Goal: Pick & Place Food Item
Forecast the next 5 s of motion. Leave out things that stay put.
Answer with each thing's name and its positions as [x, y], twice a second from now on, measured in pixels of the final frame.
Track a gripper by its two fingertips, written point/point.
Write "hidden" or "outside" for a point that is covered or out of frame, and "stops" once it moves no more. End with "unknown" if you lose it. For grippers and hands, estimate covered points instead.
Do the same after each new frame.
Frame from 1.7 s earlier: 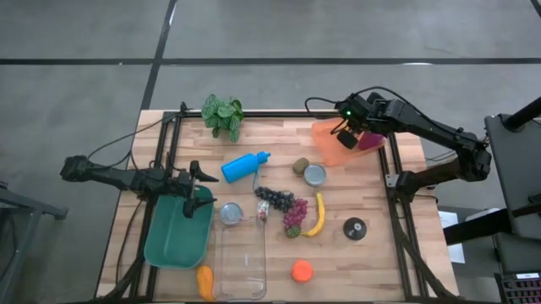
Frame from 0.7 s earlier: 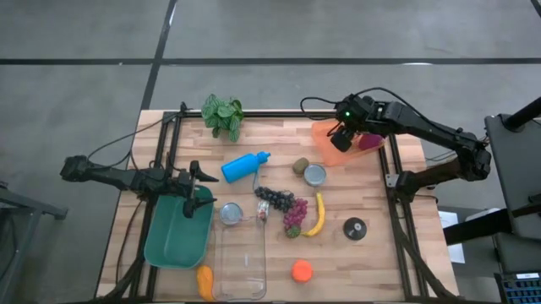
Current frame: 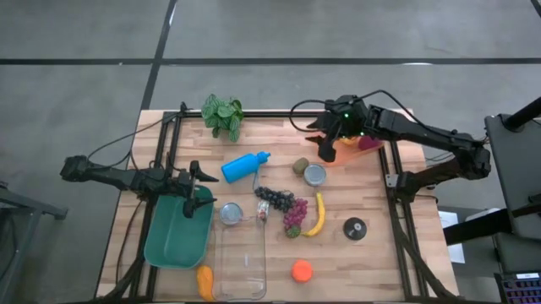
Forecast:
robot's right gripper: [306, 138]/[307, 128] [296, 145]/[297, 131] [277, 151]/[279, 139] [272, 157]/[273, 144] [266, 155]/[272, 145] [257, 170]/[264, 161] [255, 175]/[262, 167] [254, 173]/[262, 165] [258, 174]/[266, 164] [260, 176]/[268, 168] [254, 175]/[261, 166]

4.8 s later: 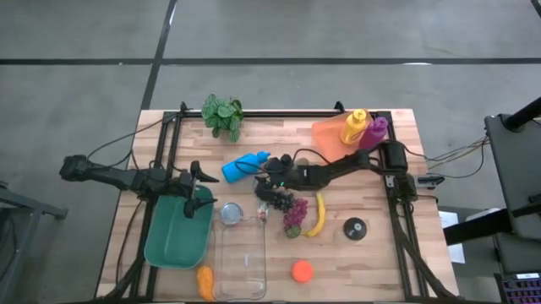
robot's right gripper: [255, 176]/[263, 168] [252, 175]/[259, 166] [251, 173]/[259, 165] [253, 172]/[260, 166] [257, 170]/[259, 168] [259, 169]/[259, 169] [260, 168]/[260, 168] [263, 168]/[263, 168] [263, 165]/[263, 164] [265, 162]/[265, 161] [268, 155]/[268, 155]

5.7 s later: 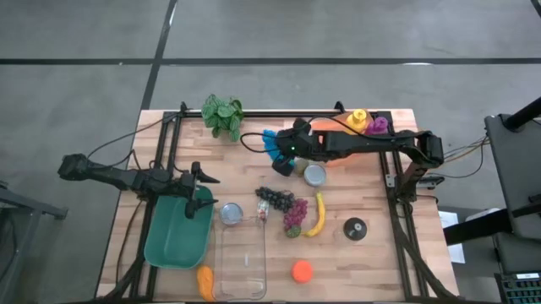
blue squeeze bottle: [276, 147] [288, 139] [300, 131] [310, 127] [318, 130] [325, 133] [329, 131] [328, 122] [326, 118] stops
robot's right gripper: [278, 144]/[279, 143] [288, 128]/[289, 127] [302, 119]/[303, 119] [322, 117]/[323, 116] [334, 119]/[334, 119] [335, 128]/[335, 127] [334, 121]/[334, 121] [334, 111]/[334, 111] [328, 109]/[329, 109] [328, 104]/[328, 104] [325, 104]/[325, 104]

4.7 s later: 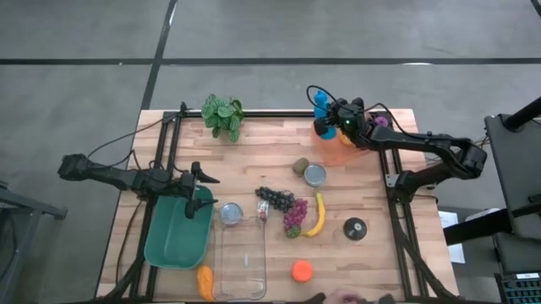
blue squeeze bottle: [324, 116] [322, 116] [322, 121] [320, 123] [323, 125] [327, 129] [334, 139] stops
robot's right gripper: [326, 105]/[327, 105] [325, 105]/[325, 104] [323, 111]/[324, 111] [322, 116]/[322, 116] [325, 114]/[325, 114] [325, 109]/[325, 109] [322, 105]/[323, 105] [319, 107]/[319, 107] [311, 111]/[319, 104] [309, 109]/[318, 102] [312, 117]/[320, 111]

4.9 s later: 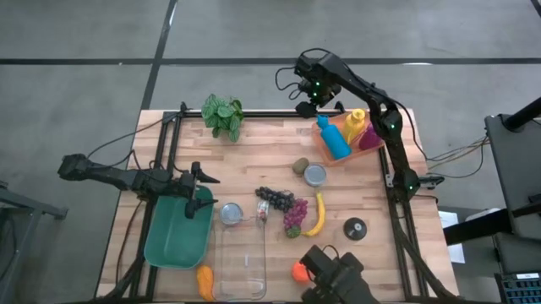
blue squeeze bottle: [334, 139] [334, 139] [334, 139] [334, 139] [334, 139] [335, 138] [335, 138] [331, 133] [325, 127] [320, 121] [323, 119]
robot's right gripper: [311, 116]/[319, 109] [314, 121]/[322, 115] [314, 123]/[322, 116] [314, 123]/[322, 116] [314, 122]/[321, 117] [316, 120]/[318, 119] [316, 120]/[318, 118] [312, 116]/[313, 115] [309, 108]/[310, 106] [307, 102]/[308, 101] [321, 101]/[323, 100]

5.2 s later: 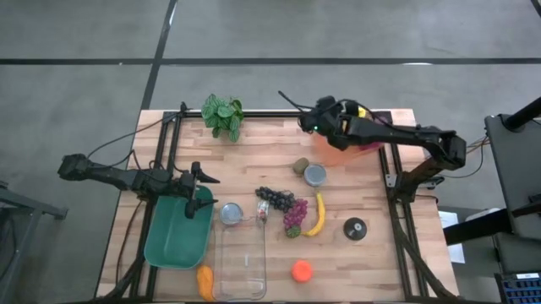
robot's right gripper: [324, 103]/[326, 102] [323, 107]/[325, 107] [326, 110]/[328, 110] [327, 112]/[327, 112] [327, 112]/[327, 112] [326, 111]/[326, 111] [327, 110]/[327, 110] [321, 111]/[322, 111] [328, 130]/[328, 130] [329, 145]/[329, 144] [329, 144]/[329, 144]

